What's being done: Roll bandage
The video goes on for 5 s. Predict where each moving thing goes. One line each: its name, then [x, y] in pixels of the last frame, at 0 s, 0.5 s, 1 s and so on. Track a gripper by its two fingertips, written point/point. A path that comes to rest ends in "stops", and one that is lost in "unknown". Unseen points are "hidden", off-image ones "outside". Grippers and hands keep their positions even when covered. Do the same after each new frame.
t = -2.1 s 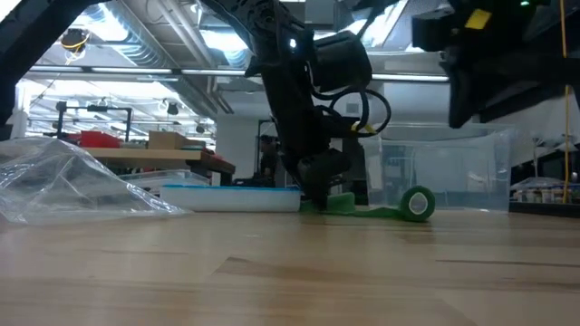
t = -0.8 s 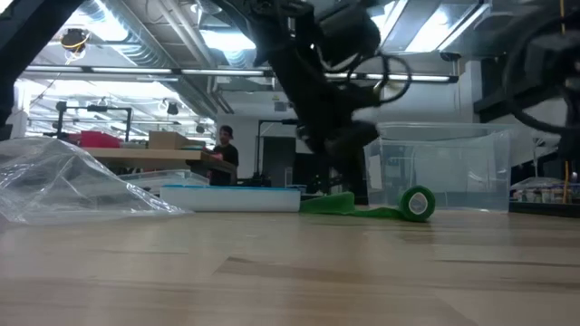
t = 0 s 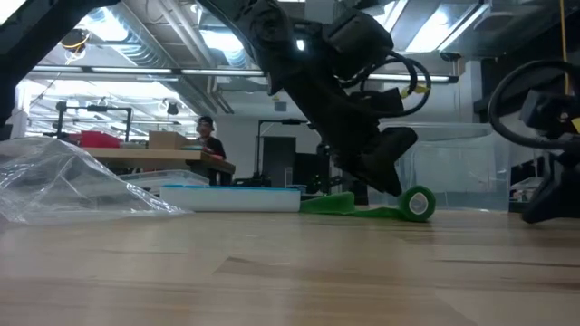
green bandage roll: [390, 205] [390, 205] [407, 205] [424, 206] [448, 208] [472, 209] [462, 210] [452, 210] [441, 209] [433, 209] [416, 209]
robot's left gripper: [385, 189]/[397, 192] [381, 194]/[392, 197] [392, 215]/[405, 218] [402, 216]/[417, 219] [427, 231]/[446, 234] [444, 209]/[463, 211] [422, 187]/[438, 189] [370, 210]/[382, 217] [352, 217]/[364, 225] [336, 224]/[348, 232] [311, 229]/[323, 239]
robot's right gripper: [526, 219]/[526, 219] [519, 217]/[519, 217] [519, 218]/[519, 218] [522, 222]/[522, 222] [523, 222]/[523, 222] [521, 221]/[521, 221] [490, 190]/[490, 190] [480, 183]/[480, 183] [471, 195]/[471, 195] [481, 211]/[481, 211] [482, 213]/[482, 213]

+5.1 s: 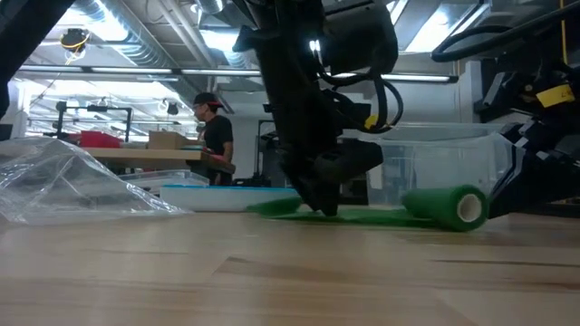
green bandage roll: [412, 209] [398, 208] [396, 209] [395, 209] [395, 209] [395, 209] [395, 209] [395, 209] [391, 209] [387, 209] [376, 209]
robot's left gripper: [305, 230]/[317, 239] [318, 222]/[331, 232] [317, 205]/[329, 215] [295, 190]/[306, 201] [228, 168]/[234, 183] [229, 77]/[237, 87] [160, 34]/[167, 35] [171, 108]/[178, 96] [220, 157]/[229, 148] [250, 189]/[260, 186] [227, 213]/[237, 210]
robot's right gripper: [483, 214]/[483, 214] [486, 216]/[486, 216] [481, 222]/[481, 222] [480, 222]/[480, 222] [466, 223]/[466, 223] [464, 224]/[464, 224] [465, 224]/[465, 224] [465, 225]/[465, 225] [446, 214]/[446, 214] [439, 211]/[439, 211] [418, 196]/[418, 196]

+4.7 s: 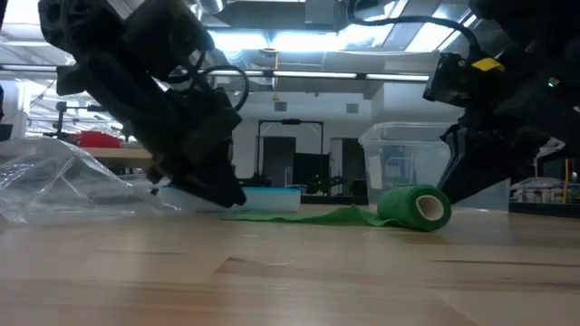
green bandage roll: [384, 209] [368, 208] [353, 208] [353, 208] [353, 208] [353, 208] [349, 208] [340, 208] [326, 208] [320, 208] [314, 208]
clear plastic bag: [69, 184] [69, 184] [68, 184] [62, 184] [62, 184] [62, 184] [62, 184] [61, 184] [52, 184] [47, 184] [47, 185]
robot's left gripper: [231, 206]/[241, 204] [221, 217]/[231, 215] [202, 225]/[211, 222] [213, 218]/[222, 215] [241, 199]/[251, 197] [243, 201]/[254, 199] [226, 231]/[237, 228] [197, 244]/[207, 241] [170, 254]/[178, 250] [159, 257]/[166, 252] [159, 257]/[167, 252]
robot's right gripper: [432, 205]/[432, 205] [405, 192]/[405, 192] [391, 179]/[391, 179] [393, 183]/[393, 183] [403, 193]/[403, 193] [401, 190]/[401, 190] [403, 191]/[403, 191] [403, 192]/[403, 192] [402, 191]/[402, 191] [389, 204]/[389, 204] [353, 186]/[353, 186]

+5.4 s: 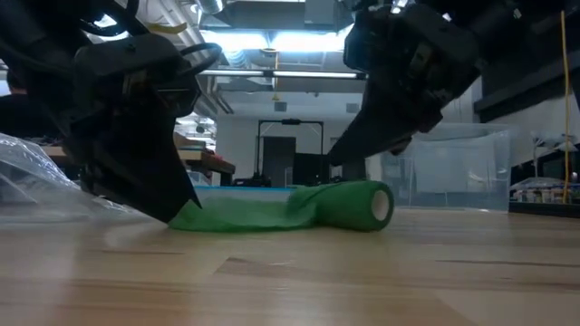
green bandage roll: [309, 207] [320, 207] [312, 208] [299, 209] [285, 210] [272, 210] [266, 210] [266, 209] [268, 208] [265, 208] [259, 209]
clear plastic bag: [47, 185] [47, 185] [47, 185] [45, 186] [42, 187] [36, 190] [32, 195] [33, 197] [33, 199] stops
robot's left gripper: [157, 257]/[164, 252] [155, 258]/[162, 252] [155, 258]/[161, 252] [155, 257]/[162, 252] [156, 257]/[163, 251] [123, 265]/[130, 261] [114, 263]/[125, 260] [160, 241]/[172, 239] [165, 238]/[180, 238] [129, 242]/[139, 244] [92, 235]/[97, 240]
robot's right gripper: [329, 160]/[329, 160] [361, 190]/[361, 190] [372, 198]/[372, 198] [362, 201]/[362, 201] [335, 214]/[335, 214] [333, 212]/[333, 212] [341, 218]/[341, 218] [338, 198]/[338, 198] [377, 149]/[377, 149] [403, 161]/[403, 161] [376, 143]/[375, 143]

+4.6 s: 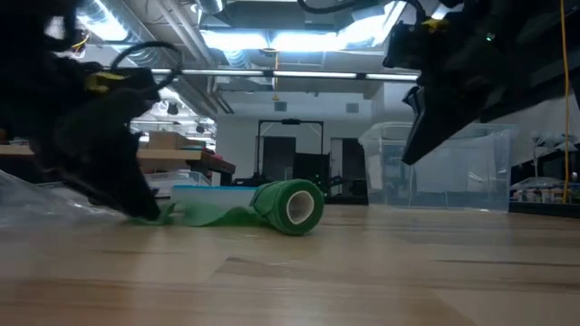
green bandage roll: [264, 208] [258, 209] [252, 209] [247, 209] [241, 210] [236, 210] [232, 210] [228, 209] [226, 209] [226, 209] [213, 210]
clear plastic bag: [33, 199] [28, 200] [23, 201] stops
robot's left gripper: [117, 242]/[125, 246] [86, 233]/[91, 237] [83, 233]/[89, 237] [84, 233]/[90, 237] [86, 233]/[92, 237] [83, 233]/[89, 237] [84, 232]/[90, 236] [119, 198]/[123, 200] [123, 193]/[128, 195] stops
robot's right gripper: [404, 162]/[404, 162] [368, 152]/[368, 152] [342, 201]/[341, 201] [312, 188]/[312, 188] [266, 194]/[266, 194] [237, 178]/[237, 178] [254, 145]/[254, 145] [263, 154]/[263, 156] [263, 145]/[274, 168] [263, 167]/[289, 194] [239, 175]/[271, 209]

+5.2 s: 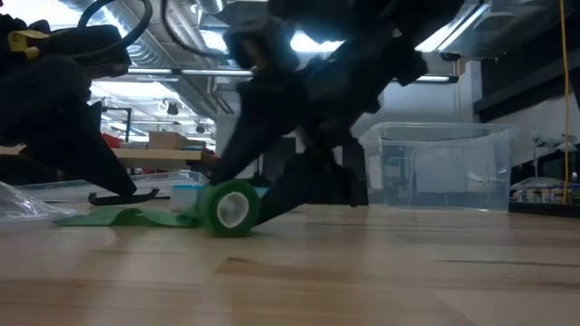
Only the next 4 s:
green bandage roll: [205, 211] [198, 201] [220, 200] [251, 200] [326, 203] [401, 202] [455, 178] [449, 141] [424, 120]
robot's left gripper: [126, 190]/[130, 192] [123, 188]/[126, 188] [128, 182]/[132, 183] [169, 182]/[177, 185] [230, 173]/[239, 173] [275, 167]/[285, 169] [317, 137]/[325, 136] [338, 107]/[344, 101] [348, 94]/[352, 84]
robot's right gripper: [217, 189]/[252, 225] [216, 203]/[231, 220] [262, 234]/[269, 238] [306, 245]/[310, 247] [369, 220]/[371, 220] [455, 212]/[452, 210] [542, 160]/[533, 160] [536, 109]/[526, 110] [505, 95]/[497, 98]

